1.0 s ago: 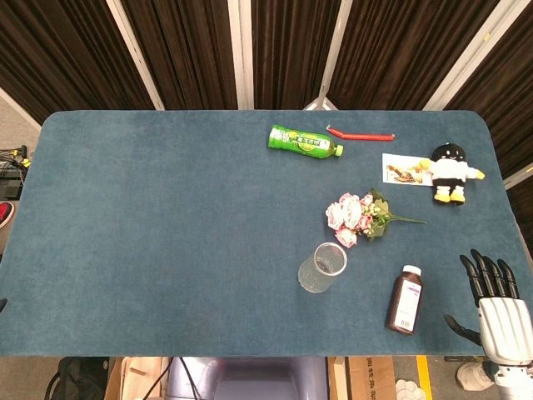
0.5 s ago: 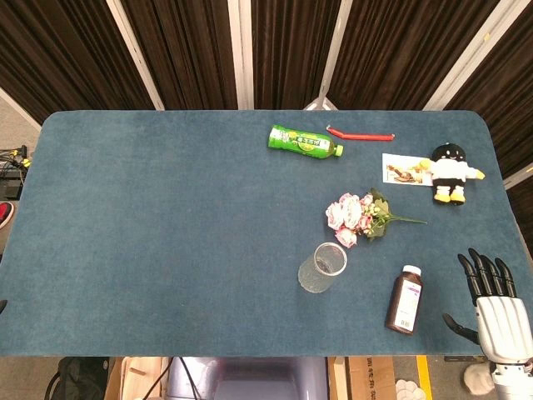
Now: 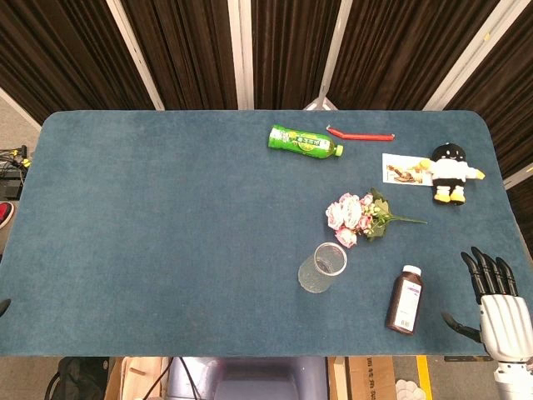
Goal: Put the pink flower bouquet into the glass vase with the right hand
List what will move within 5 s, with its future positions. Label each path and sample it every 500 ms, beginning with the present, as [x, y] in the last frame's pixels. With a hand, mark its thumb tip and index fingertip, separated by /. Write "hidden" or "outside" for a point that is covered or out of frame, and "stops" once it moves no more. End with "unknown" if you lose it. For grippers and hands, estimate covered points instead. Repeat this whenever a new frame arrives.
pink flower bouquet: [365, 217] [365, 217] [365, 217] [365, 217] [364, 217] [363, 222] [359, 218] [360, 197] [370, 165] [366, 167] [358, 195]
right robot hand: [443, 313]/[463, 253] [427, 283]/[442, 221] [393, 256]/[392, 197] [372, 243]/[368, 192] [362, 241]/[353, 193] [358, 234]/[352, 200] [356, 228]/[352, 196] [367, 208]/[362, 177] [379, 183]/[372, 148] [375, 192]/[366, 142] [368, 218]/[357, 168]

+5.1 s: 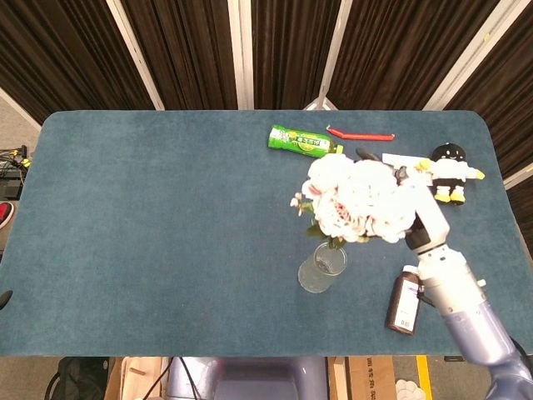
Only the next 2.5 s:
pink flower bouquet: [356, 201] [349, 227] [347, 229] [335, 250] [328, 261] [327, 261]
right robot hand: [366, 223]/[356, 173] [361, 246]/[348, 199] [359, 251]/[346, 204] [355, 271]/[334, 210] [382, 287]/[372, 219] [435, 295]/[446, 230]

